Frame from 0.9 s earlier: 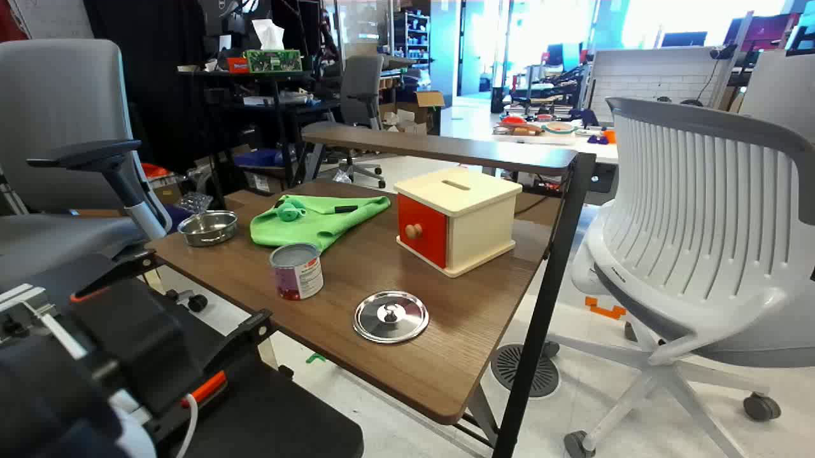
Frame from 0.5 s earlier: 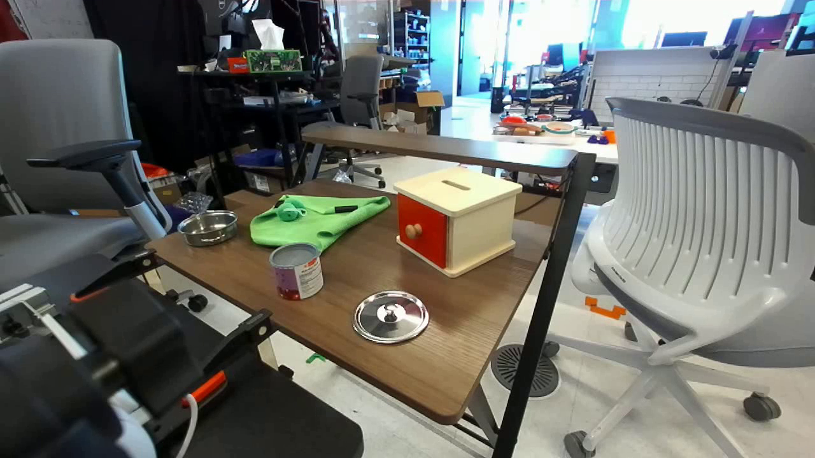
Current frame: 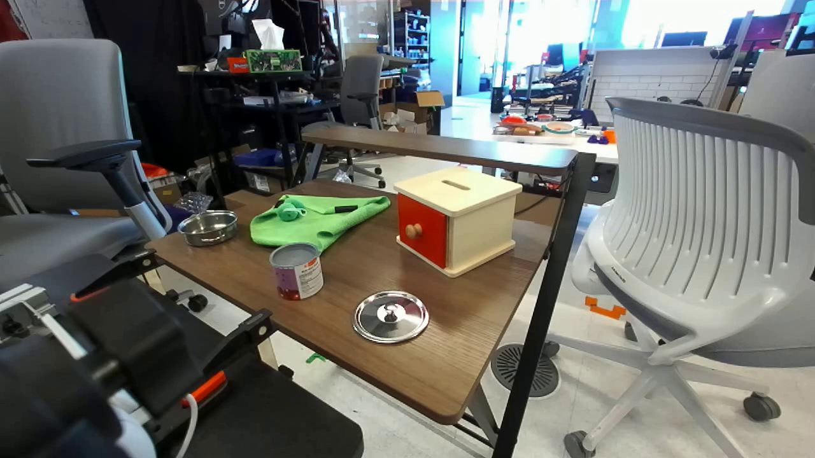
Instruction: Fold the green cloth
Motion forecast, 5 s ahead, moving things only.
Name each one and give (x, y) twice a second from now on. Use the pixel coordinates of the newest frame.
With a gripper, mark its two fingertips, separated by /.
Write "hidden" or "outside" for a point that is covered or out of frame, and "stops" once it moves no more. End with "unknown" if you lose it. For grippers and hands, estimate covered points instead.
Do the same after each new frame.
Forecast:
gripper: outside (269, 58)/(242, 76) (312, 127)/(288, 134) (312, 130)/(291, 137) (326, 172)/(314, 168) (361, 196)/(333, 188) (375, 201)/(342, 193) (382, 204)/(349, 198) (388, 214)/(359, 209) (379, 219)/(369, 217) (379, 211)/(378, 211)

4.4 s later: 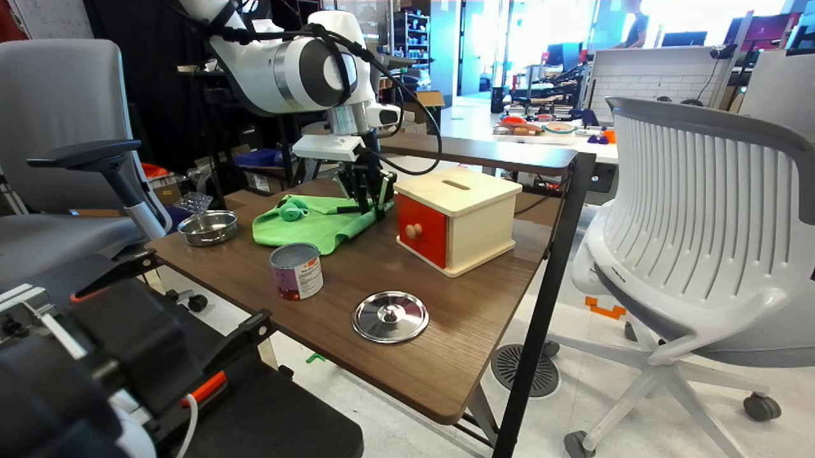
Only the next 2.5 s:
small teal toy: (292, 210) (300, 209) (308, 209) stops
gripper: (382, 220)/(368, 217) (377, 214)/(376, 214) (379, 183)/(378, 183) (352, 172)/(351, 173) (330, 205)/(329, 205) (338, 227)/(334, 226)

